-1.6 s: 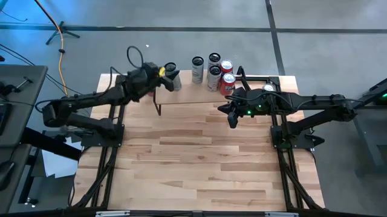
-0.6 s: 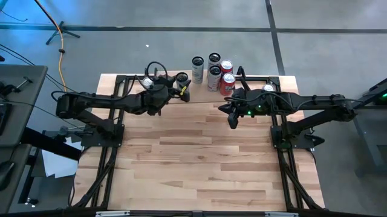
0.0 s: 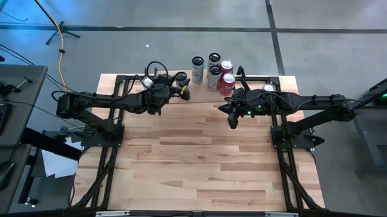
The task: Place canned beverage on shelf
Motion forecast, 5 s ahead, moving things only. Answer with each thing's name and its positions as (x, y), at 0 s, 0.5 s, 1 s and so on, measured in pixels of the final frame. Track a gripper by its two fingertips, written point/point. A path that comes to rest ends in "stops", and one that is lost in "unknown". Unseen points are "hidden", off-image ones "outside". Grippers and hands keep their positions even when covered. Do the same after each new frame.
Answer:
silver can with black top: (182, 86) (182, 86) (182, 86) (183, 86) (183, 86) (183, 86) (183, 86) (183, 86) (183, 83) (186, 81) (195, 84)
robot's left gripper: (179, 75)/(187, 79) (177, 74)/(189, 79) (177, 73)/(191, 82) (177, 73)/(191, 83) (173, 79)/(183, 92) (167, 72)/(174, 87) (179, 71)/(178, 84) (187, 78)/(183, 90) (188, 79)/(186, 87) (189, 72)/(190, 78) (198, 73)/(201, 80)

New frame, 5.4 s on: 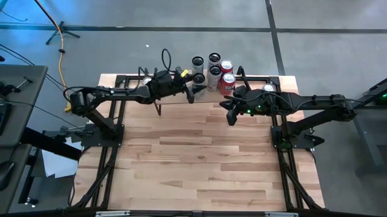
robot's left gripper: (201, 76)/(204, 83) (200, 76)/(204, 84) (199, 74)/(204, 83) (197, 69)/(205, 83) (189, 63)/(195, 77) (194, 93)/(196, 105) (198, 104)/(198, 104) (199, 95)/(199, 95) (197, 89)/(197, 89) (198, 89)/(198, 89) (203, 89)/(203, 89)
robot's right gripper: (220, 104)/(220, 104) (220, 104)/(220, 104) (220, 104)/(220, 104) (220, 104)/(220, 104) (220, 104)/(220, 104) (220, 104)/(220, 104) (227, 108)/(227, 108) (238, 106)/(238, 106) (236, 111)/(236, 111) (236, 108)/(236, 108) (236, 107)/(236, 107)

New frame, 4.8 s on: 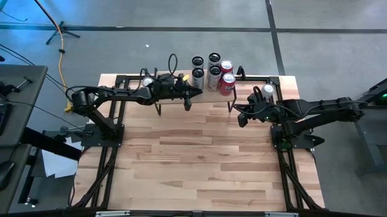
robot's left gripper: (202, 91)/(202, 91) (197, 91)/(197, 91) (162, 89)/(162, 89) (149, 89)/(149, 89) stops
robot's right gripper: (236, 107)/(236, 107) (236, 107)/(236, 107) (227, 94)/(227, 94) (224, 103)/(224, 103) (224, 104)/(224, 104) (223, 105)/(225, 98) (223, 109)/(226, 96) (244, 58)/(259, 54) (261, 76)/(277, 77) (262, 84)/(276, 89) (262, 87)/(274, 93)

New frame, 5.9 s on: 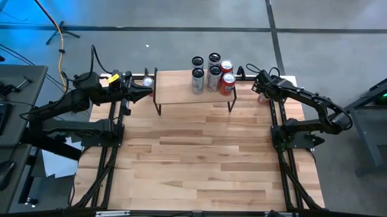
pink and white can: (266, 93) (265, 86) (253, 83) (216, 97) (201, 105) (197, 106) (192, 111) (191, 113) (191, 113) (186, 109) (171, 93)
robot's left gripper: (152, 89)/(152, 90) (152, 89)/(152, 90) (154, 90)/(154, 90) (160, 91)/(160, 91) (163, 87)/(163, 96) (175, 93)/(173, 106) (188, 106)/(186, 119) (197, 110)/(194, 122) (196, 113)/(193, 122) (193, 112)/(191, 120) (167, 82)/(170, 91)
robot's right gripper: (261, 91)/(272, 95) (260, 85)/(270, 87) (254, 84)/(256, 78) (220, 98)/(219, 89) (202, 109)/(201, 99) (197, 110)/(196, 100) (193, 115)/(192, 104) (192, 118)/(190, 107) (192, 119)/(190, 107) (194, 116)/(192, 102) (210, 101)/(211, 88)

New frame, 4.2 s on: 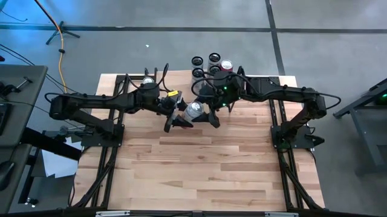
pink and white can: (191, 113) (182, 107) (163, 84) (166, 86) (169, 89) (172, 91) stops
robot's left gripper: (196, 113)/(193, 122) (185, 104)/(185, 113) (165, 79)/(169, 87) (170, 82)/(177, 88) (169, 85)/(177, 88) (170, 87)/(181, 91) (170, 87)/(181, 93) (169, 83)/(181, 90) (164, 80)/(178, 89) (163, 86)/(172, 100) (163, 100)/(168, 109)
robot's right gripper: (192, 120)/(190, 107) (201, 107)/(200, 94) (213, 98)/(214, 86) (213, 96)/(215, 83) (213, 96)/(215, 83) (213, 96)/(215, 84) (213, 95)/(215, 83) (213, 95)/(215, 83) (213, 96)/(215, 84) (210, 97)/(212, 85) (213, 99)/(217, 86)

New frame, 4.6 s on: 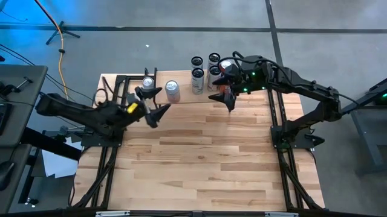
pink and white can: (173, 92) (173, 92) (173, 92) (174, 89) (175, 85) (178, 81) (183, 77) stops
robot's left gripper: (163, 88)/(170, 103) (164, 103)/(166, 107) (167, 103)/(167, 103) (171, 99)/(171, 99) (172, 94)/(172, 94) (174, 87)/(174, 87) (180, 84)/(180, 84) (178, 82)/(178, 82) (153, 72)/(154, 73) (140, 65)/(149, 75) (134, 73)/(143, 83)
robot's right gripper: (209, 97)/(212, 85) (215, 99)/(219, 87) stops

